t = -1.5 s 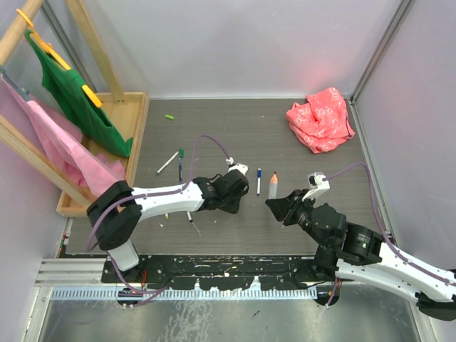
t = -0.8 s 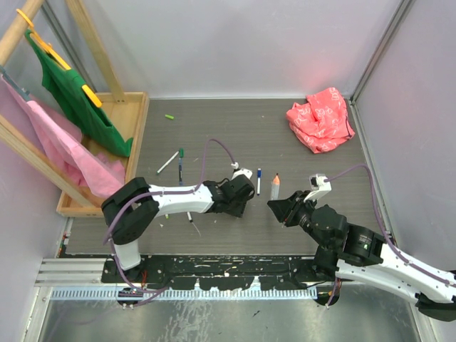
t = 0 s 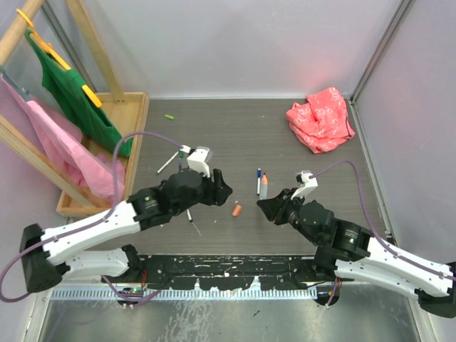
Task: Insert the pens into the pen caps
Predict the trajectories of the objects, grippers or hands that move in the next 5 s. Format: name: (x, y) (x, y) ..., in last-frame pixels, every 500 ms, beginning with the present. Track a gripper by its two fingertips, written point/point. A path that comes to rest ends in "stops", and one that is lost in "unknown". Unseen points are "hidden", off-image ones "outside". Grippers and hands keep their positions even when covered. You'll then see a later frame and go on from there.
orange highlighter with grey barrel: (264, 189) (242, 189) (220, 189) (218, 192) (221, 196) (218, 196) (209, 193) (192, 192) (178, 195) (174, 198) (176, 198)
robot's left gripper: (218, 186)/(231, 189) (207, 188)/(220, 191) (213, 186)/(224, 189) (224, 186)/(228, 189) (232, 192)/(233, 196) (232, 196)/(233, 198) (217, 186)/(219, 189) (200, 189)/(203, 191) (183, 190)/(186, 191) (181, 194)/(184, 195) (183, 194)/(186, 196)
robot's right gripper: (258, 202)/(262, 201) (230, 203)/(234, 202) (217, 202)/(219, 201) (217, 204)/(219, 202) (219, 208)/(219, 205) (219, 211)/(219, 207) (224, 212)/(228, 202) (233, 196)/(246, 193) (223, 204)/(239, 197) (227, 202)/(242, 194) (233, 203)/(248, 195)

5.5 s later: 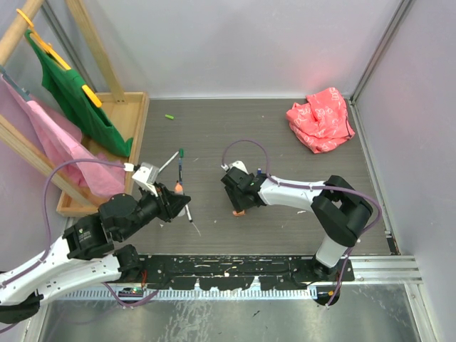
orange highlighter with grey barrel: (180, 199) (183, 198) (184, 198) (181, 199) (181, 199) (181, 200) (181, 201) (194, 201) (206, 203) (209, 206) (210, 207)
orange highlighter cap: (239, 212) (239, 214) (239, 214) (239, 215) (239, 216) hidden hidden (232, 172) (237, 171) (233, 173) (225, 177)
robot's left gripper: (187, 195)/(190, 196) (192, 195)/(195, 196) (191, 195)/(194, 196) (189, 195)/(192, 197) (189, 195)/(192, 197) (187, 195)/(191, 196) (188, 196)/(191, 198) (203, 198)/(206, 201) (218, 201)/(220, 205) (220, 207)/(220, 211) (220, 208)/(220, 213)
robot's right gripper: (241, 206)/(256, 198) (246, 214)/(260, 207) (233, 205)/(248, 197) (230, 216)/(242, 207) (233, 217)/(241, 211) (236, 216)/(240, 212) (231, 200)/(237, 197) (229, 170)/(234, 165) (236, 167)/(239, 160) (226, 175)/(226, 166) (220, 180)/(219, 171)

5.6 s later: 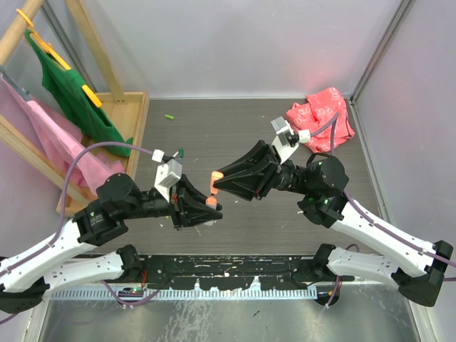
orange highlighter with grey barrel: (210, 209) (211, 208) (211, 207) (212, 208) (212, 208) (211, 206) (210, 205) (212, 204) (212, 202) stops
orange highlighter cap: (215, 182) (215, 184) (214, 187) (215, 190) (216, 193) (214, 194) (212, 193) (215, 191) (216, 188) stops
robot's left gripper: (222, 209)/(223, 213) (223, 208)/(223, 213) (223, 207)/(223, 212) (224, 207)/(225, 212) (224, 208)/(225, 212) (223, 206)/(224, 211) (222, 204)/(222, 209) (224, 203)/(225, 208) (225, 201)/(226, 205) stops
robot's right gripper: (214, 181)/(213, 173) (213, 183)/(212, 175) (213, 185)/(211, 177) (212, 191)/(211, 184) (215, 192)/(213, 185) (215, 195)/(212, 185) (223, 199)/(219, 179) (226, 180)/(227, 159) (221, 176)/(225, 155) (217, 172)/(222, 153) (222, 166)/(229, 149)

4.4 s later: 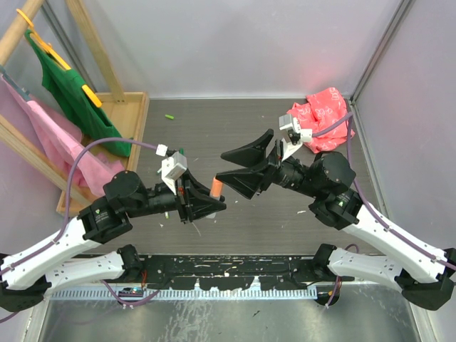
orange highlighter with grey barrel: (213, 202) (214, 201) (214, 201) (215, 202) (216, 202) (217, 201) (217, 201) (216, 204) (215, 211) (215, 212) (214, 206)
orange highlighter cap: (217, 187) (218, 186) (217, 187) (218, 188) (219, 187) (220, 186) (221, 186) (219, 189) (218, 197) (218, 198) (215, 192)
robot's left gripper: (225, 200)/(226, 204) (226, 199)/(227, 203) (226, 200)/(227, 204) (228, 201)/(229, 205) (228, 200)/(229, 204) (230, 199)/(231, 203) (230, 199)/(231, 203) (228, 201)/(229, 205) (227, 207)/(227, 211) (226, 215)/(226, 219) (227, 199)/(228, 204)
robot's right gripper: (217, 173)/(222, 154) (222, 166)/(228, 149) (222, 171)/(227, 154) (214, 180)/(217, 166) (214, 181)/(216, 169) (214, 181)/(215, 173) (214, 181)/(214, 175) (208, 188)/(208, 181) (207, 195)/(208, 188) (206, 202)/(208, 196) (203, 195)/(206, 182)

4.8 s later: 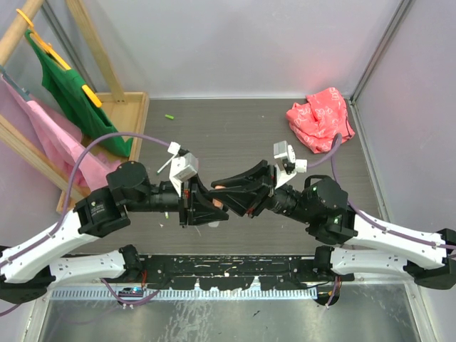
orange highlighter with grey barrel: (216, 210) (210, 197) (193, 192) (196, 189) (223, 187) (242, 182) (245, 180) (246, 180) (247, 182) stops
orange highlighter cap: (219, 197) (208, 181) (189, 176) (194, 171) (227, 171) (245, 167) (247, 167) (247, 167) (249, 170) (253, 172) (253, 174)
robot's left gripper: (228, 208)/(228, 212) (223, 193)/(224, 198) (206, 186)/(208, 190) (204, 184)/(207, 186) (227, 185)/(230, 187) (243, 182)/(247, 182) (247, 183)/(250, 183) (247, 183)/(250, 183) (249, 184)/(252, 183) (248, 183)/(254, 182) (244, 184)/(251, 183)
robot's right gripper: (206, 194)/(208, 186) (210, 198)/(214, 180) (222, 183)/(234, 172) (246, 179)/(262, 176) (263, 189)/(283, 189) (279, 192)/(300, 195) (282, 195)/(302, 198) stops

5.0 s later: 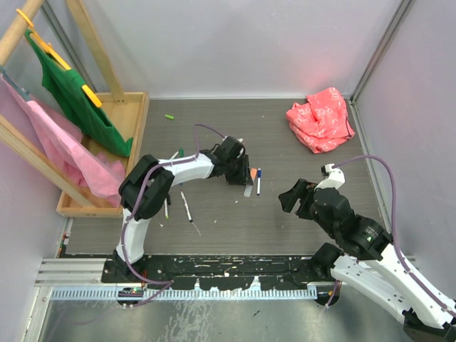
thin white pen with black tip: (187, 207) (187, 207) (187, 207) (187, 207) (187, 207) (187, 207) (188, 207) (190, 209) (197, 208) (212, 203) (228, 198)
robot's left gripper: (244, 184)/(251, 183) (240, 181)/(249, 180) (216, 169)/(227, 170) (178, 194)/(194, 193) (171, 205)/(186, 203) (176, 205)/(188, 203) (180, 206)/(189, 204) (186, 203)/(189, 202) (197, 200)/(199, 200) (218, 197)/(220, 197) (228, 194)/(230, 195)
robot's right gripper: (280, 196)/(300, 200) (279, 197)/(299, 201) (277, 197)/(298, 200) (272, 199)/(292, 202) (270, 200)/(290, 202) (268, 200)/(288, 203) (267, 200)/(286, 203) (264, 201)/(284, 203) (253, 206)/(271, 205) (238, 201)/(253, 199) (232, 184)/(244, 186)

